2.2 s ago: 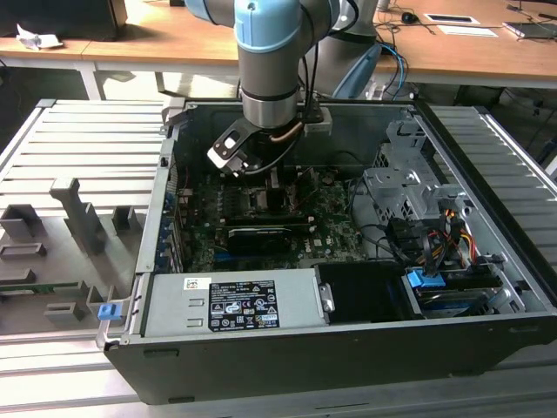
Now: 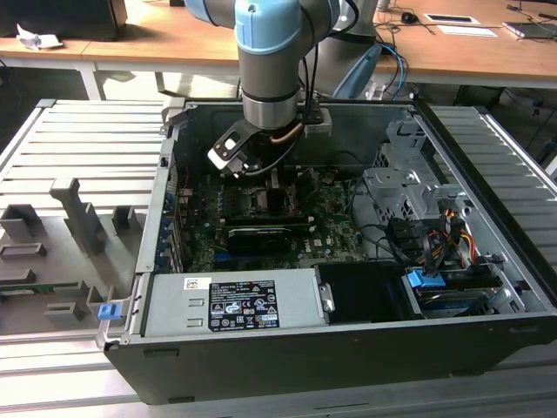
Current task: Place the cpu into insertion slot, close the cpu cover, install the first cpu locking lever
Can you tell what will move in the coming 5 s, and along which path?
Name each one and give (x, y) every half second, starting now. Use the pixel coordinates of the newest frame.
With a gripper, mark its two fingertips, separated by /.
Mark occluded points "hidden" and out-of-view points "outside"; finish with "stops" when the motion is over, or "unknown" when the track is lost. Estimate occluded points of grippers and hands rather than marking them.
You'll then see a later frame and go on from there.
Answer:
gripper: (274, 215)/(271, 194) (273, 212)/(271, 190) (271, 210)/(268, 189) (264, 209)/(262, 188) (261, 208)/(259, 186) (257, 208)/(255, 186) (256, 205)/(254, 183) (254, 203)/(253, 181) (250, 203)/(249, 181) stops

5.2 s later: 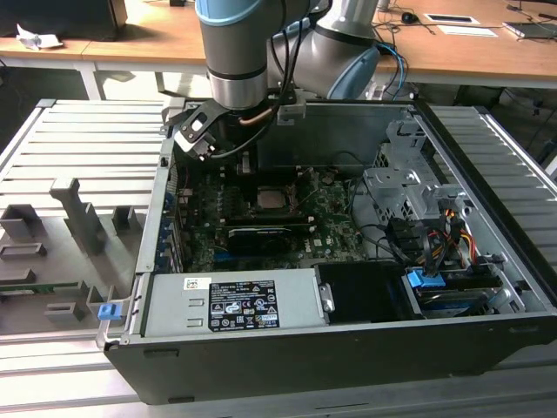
gripper: (250, 203)/(248, 181) (253, 203)/(252, 181) (258, 203)/(256, 181) (262, 202)/(261, 183) (270, 193)/(270, 193) (270, 190)/(270, 190) (271, 184)/(271, 183) (274, 184)/(274, 183) (280, 180)/(280, 180) (291, 180)/(291, 180) (296, 177)/(296, 177)

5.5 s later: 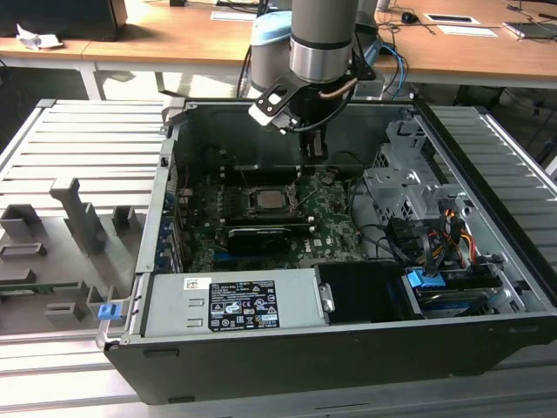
gripper: (309, 177)/(309, 176) (320, 176)/(320, 176) (326, 177)/(326, 177) (327, 180)/(326, 180) (326, 183)/(326, 182) (322, 183)/(322, 183) (317, 183)/(317, 183) (315, 183)/(315, 183) (314, 183)/(314, 183) (312, 183)/(312, 183) (308, 183)/(308, 183)

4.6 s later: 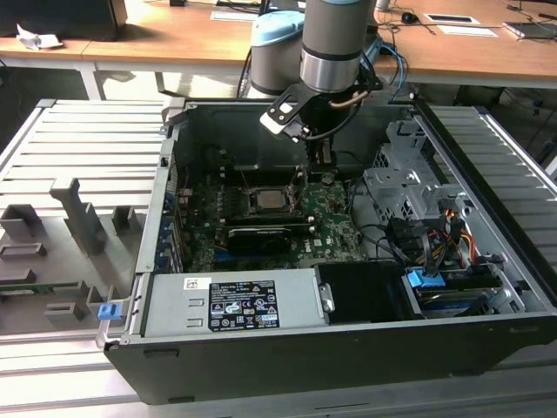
metal CPU socket cover: (298, 185) (295, 185) (287, 187) (275, 191) (271, 199) stops
gripper: (312, 183)/(311, 183) (307, 183)/(307, 183) (303, 184)/(303, 183) (295, 184)/(295, 183) (287, 186)/(287, 186) (281, 189)/(281, 188) (279, 189)/(279, 189) (275, 189)/(275, 189) (274, 189)/(274, 189) (273, 189)/(273, 189) (269, 189)/(269, 189)

